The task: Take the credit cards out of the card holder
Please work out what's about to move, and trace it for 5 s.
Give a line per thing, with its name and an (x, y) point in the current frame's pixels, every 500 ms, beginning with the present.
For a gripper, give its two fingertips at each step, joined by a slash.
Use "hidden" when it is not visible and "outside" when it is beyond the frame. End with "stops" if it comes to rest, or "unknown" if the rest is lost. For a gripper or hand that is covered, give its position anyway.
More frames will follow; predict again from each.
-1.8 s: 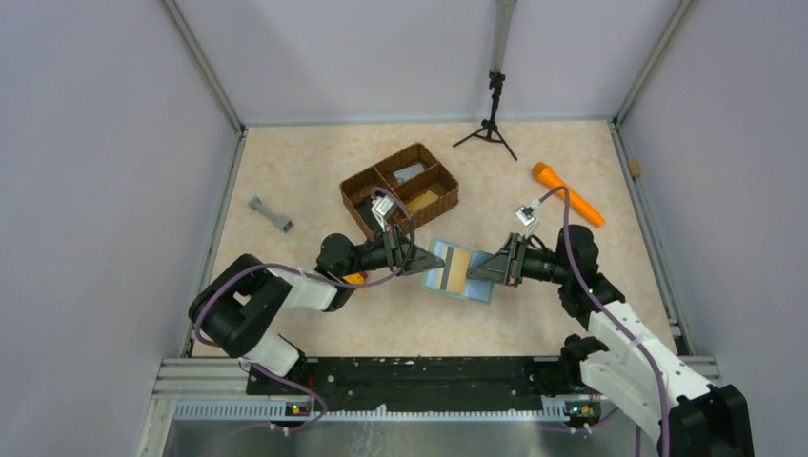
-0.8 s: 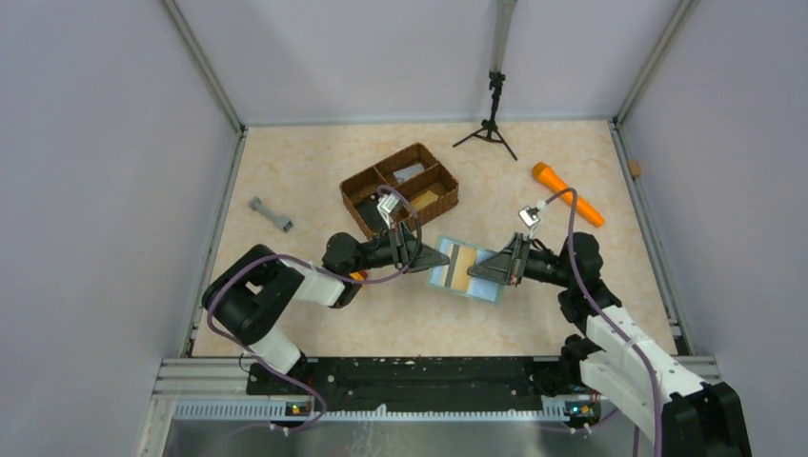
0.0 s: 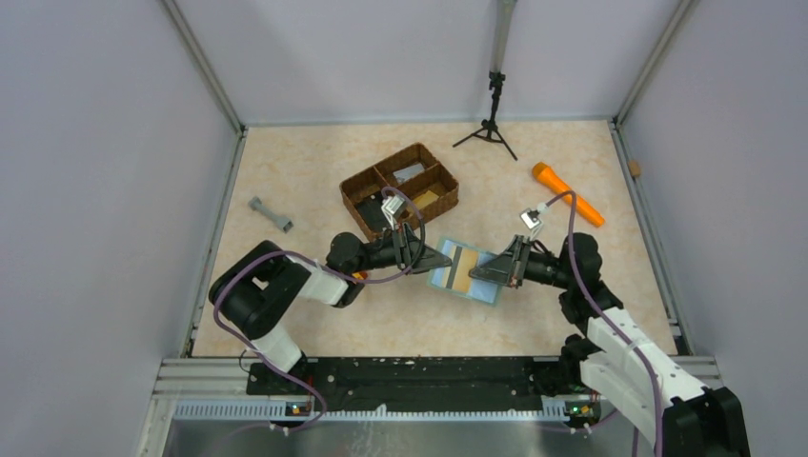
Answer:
light blue card holder: (467, 270) (465, 269) (462, 265) (461, 264) (463, 264) (410, 235) (364, 209) (345, 196) (345, 196) (360, 205) (397, 230)
gold credit card: (462, 269) (465, 269) (468, 268) (470, 266) (478, 268) (475, 240) (460, 208) (434, 183) (428, 189) (424, 198) (424, 198)
robot's left gripper: (452, 261)/(451, 260) (449, 257)/(449, 257) (445, 255)/(445, 255) (445, 254)/(445, 254) (445, 253)/(445, 253) (400, 234)/(400, 234) (334, 199)/(334, 199) (322, 191)/(322, 191) (322, 191)/(322, 191) (337, 198)/(337, 198) (396, 230)/(396, 230)
robot's right gripper: (470, 271)/(470, 271) (473, 270)/(473, 270) (478, 270)/(478, 270) (476, 269)/(477, 270) (477, 266)/(477, 266) (481, 256)/(481, 256) (465, 208)/(465, 208) (437, 189)/(437, 189) (429, 181)/(429, 183) (439, 175)/(449, 191) (440, 210)/(459, 216)

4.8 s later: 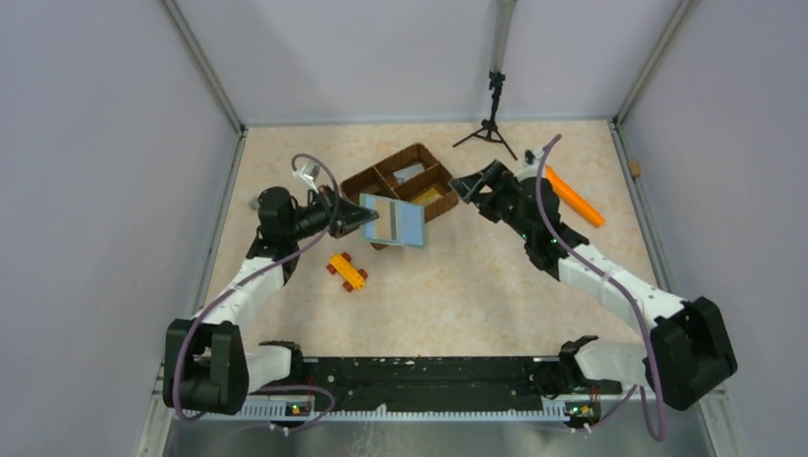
light blue card holder: (393, 221) (405, 249) (418, 277) (427, 296) (431, 301) stops
robot's left gripper: (377, 214)/(377, 214) (418, 268)/(418, 268) (416, 279)/(416, 279) (415, 287)/(417, 287) (419, 289)/(421, 289) (417, 293)/(425, 292) (419, 298)/(419, 298) (419, 295)/(419, 295) (418, 297)/(421, 297) (413, 299)/(427, 298) (419, 302)/(433, 301)
robot's right gripper: (450, 183)/(468, 195) (431, 272)/(446, 271) (440, 293)/(441, 293) (437, 289)/(437, 289) (433, 289)/(433, 289) (431, 291)/(431, 291) (434, 294)/(434, 294) (437, 297)/(438, 297) (432, 298)/(433, 297) (432, 299)/(433, 299) (432, 304)/(433, 304)

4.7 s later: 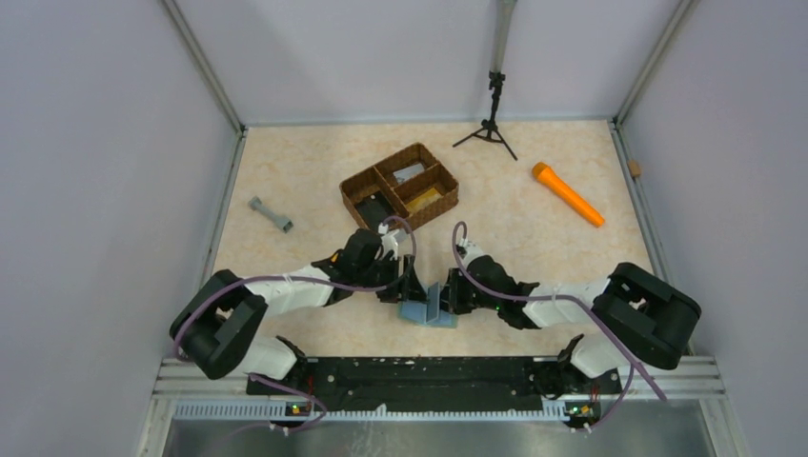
light blue card holder: (428, 307) (432, 304) (432, 301) (420, 288) (412, 283) (418, 266) (425, 261) (427, 260) (430, 259) (438, 260) (438, 269)
black credit card: hidden hidden hidden hidden (422, 285) (433, 266) (442, 261) (445, 260) (448, 259) (453, 260) (450, 267)
robot's left gripper: (415, 301)/(429, 300) (423, 301)/(426, 301) (421, 298)/(421, 298) (401, 290)/(401, 290) (404, 282)/(404, 282) (408, 263)/(408, 263) (412, 261)/(412, 261) (413, 259)/(413, 259) (413, 260)/(413, 260) (382, 262)/(395, 259) (424, 269)/(429, 268)
robot's right gripper: (432, 303)/(433, 303) (433, 304)/(434, 304) (448, 294)/(467, 292) (451, 303)/(474, 304) (443, 301)/(463, 302) (440, 276)/(452, 279) (448, 261)/(452, 263) (453, 255)/(454, 255) (456, 254)/(456, 254) (465, 256)/(465, 256) (459, 262)/(459, 262)

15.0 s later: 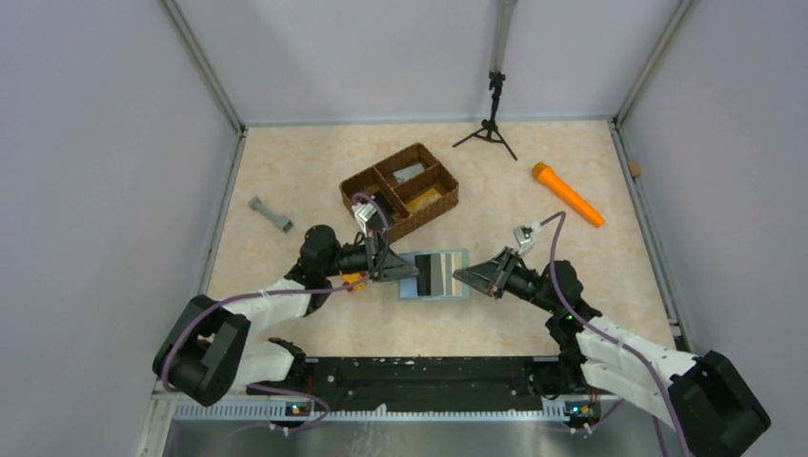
light blue card holder: (433, 274) (437, 271) (453, 267) (468, 260) (477, 255) (477, 256) (468, 256) (452, 260) (441, 268) (441, 274) (438, 283)
black credit card: (429, 274) (418, 266) (400, 252) (387, 226) (377, 210) stops
robot's left gripper: (419, 270)/(419, 270) (406, 263)/(406, 263) (387, 244)/(387, 244) (374, 194)/(374, 194) (372, 200)/(372, 200) (364, 195)/(371, 190) (349, 198)/(368, 190) (385, 252)/(402, 250) (397, 254)/(407, 256) (416, 270)/(419, 269) (418, 276)/(418, 276)
robot's right gripper: (455, 272)/(455, 272) (459, 269)/(459, 269) (473, 264)/(473, 264) (483, 263)/(483, 263) (492, 255)/(492, 255) (491, 256)/(491, 256) (487, 257)/(487, 257) (470, 257)/(470, 257) (466, 264)/(466, 264) (464, 270)/(464, 270) (469, 281)/(469, 281)

